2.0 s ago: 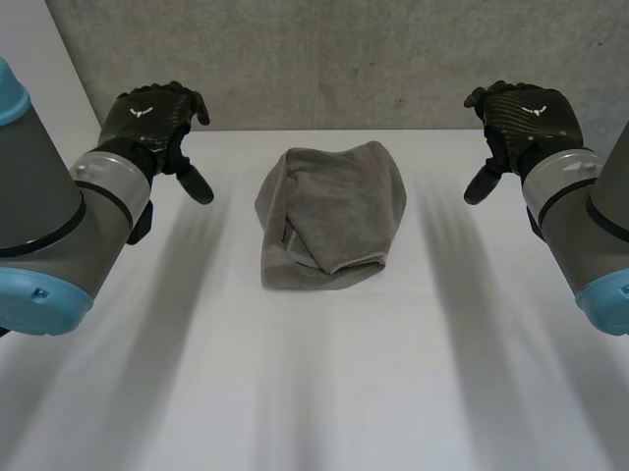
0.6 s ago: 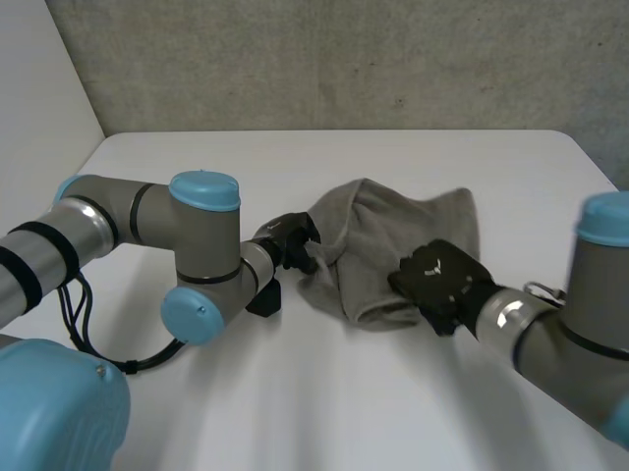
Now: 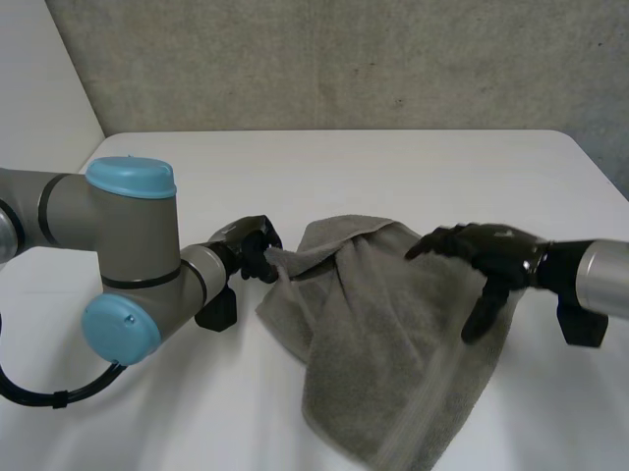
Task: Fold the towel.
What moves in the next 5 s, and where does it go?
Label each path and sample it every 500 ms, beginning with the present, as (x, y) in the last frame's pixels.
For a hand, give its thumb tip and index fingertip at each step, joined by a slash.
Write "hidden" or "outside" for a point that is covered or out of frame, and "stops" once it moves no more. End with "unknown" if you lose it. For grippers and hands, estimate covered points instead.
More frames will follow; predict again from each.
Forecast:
gray towel: (388, 329) (378, 329) (377, 330) (376, 331) (359, 299) (310, 128) (313, 151) (330, 223) (343, 280) (340, 279) (337, 278)
left robot hand: (272, 278)/(279, 249) (254, 267)/(263, 236) (250, 272)/(260, 240) (246, 277)/(257, 244) (226, 216)/(239, 187) (146, 111)/(158, 88) (122, 130)/(137, 110) (113, 179)/(132, 163) (108, 220)/(129, 208) (118, 229)/(138, 217) (128, 239)/(146, 227)
right robot hand: (469, 339)/(407, 257) (469, 271)/(456, 216) (478, 270)/(462, 236) (487, 270)/(469, 256) (480, 208)/(461, 195) (489, 104)/(471, 86) (519, 132)/(499, 116) (553, 193)/(532, 182) (576, 253)/(553, 243) (555, 309)/(525, 288) (534, 366)/(498, 332)

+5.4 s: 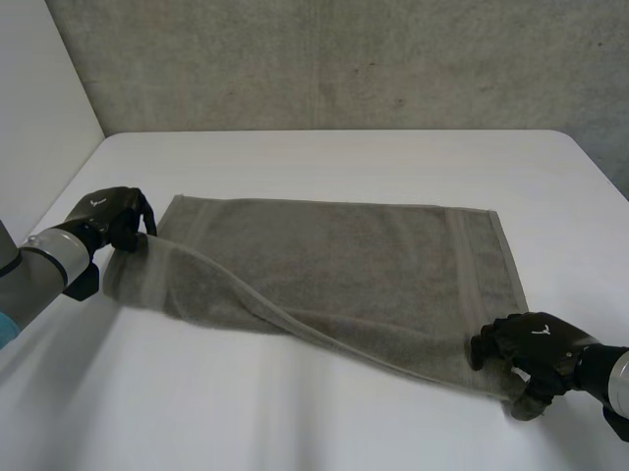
gray towel: (334, 278) (332, 277) (334, 263) (329, 232) (331, 238) (331, 239) (331, 239) (367, 244) (379, 246) (320, 247) (321, 248)
left robot hand: (137, 246)/(153, 235) (137, 246)/(153, 235) (148, 216)/(164, 205) (165, 177)/(175, 163) (190, 191)/(187, 144) (155, 238)/(173, 180) (152, 257)/(172, 198) (142, 249)/(157, 188) (135, 252)/(147, 188) (164, 247)/(175, 183) (221, 261)/(239, 203)
right robot hand: (518, 411)/(476, 367) (520, 390)/(484, 372) (543, 270)/(510, 246) (489, 194)/(476, 174) (468, 212)/(454, 156) (490, 254)/(471, 200) (495, 283)/(479, 247) (561, 264)/(546, 236) (535, 232)/(519, 208) (287, 257)/(268, 228) (399, 282)/(373, 233)

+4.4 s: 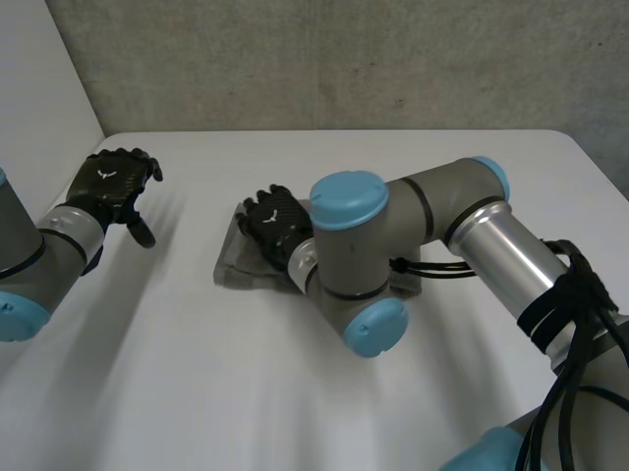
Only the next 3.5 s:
gray towel: (320, 247) (320, 247) (324, 253) (328, 265) (328, 298) (297, 300) (281, 300) (276, 299)
left robot hand: (149, 244)/(159, 180) (220, 259)/(239, 197) (224, 271)/(241, 224) (225, 294)/(242, 253) (219, 339)/(236, 269) (215, 283)/(226, 213) (229, 293)/(236, 226) (249, 337)/(255, 272)
right robot hand: (259, 251)/(242, 228) (397, 280)/(371, 228) (407, 293)/(385, 253) (423, 307)/(405, 276) (436, 322)/(414, 285) (337, 328)/(301, 265) (312, 336)/(277, 259) (332, 342)/(305, 262)

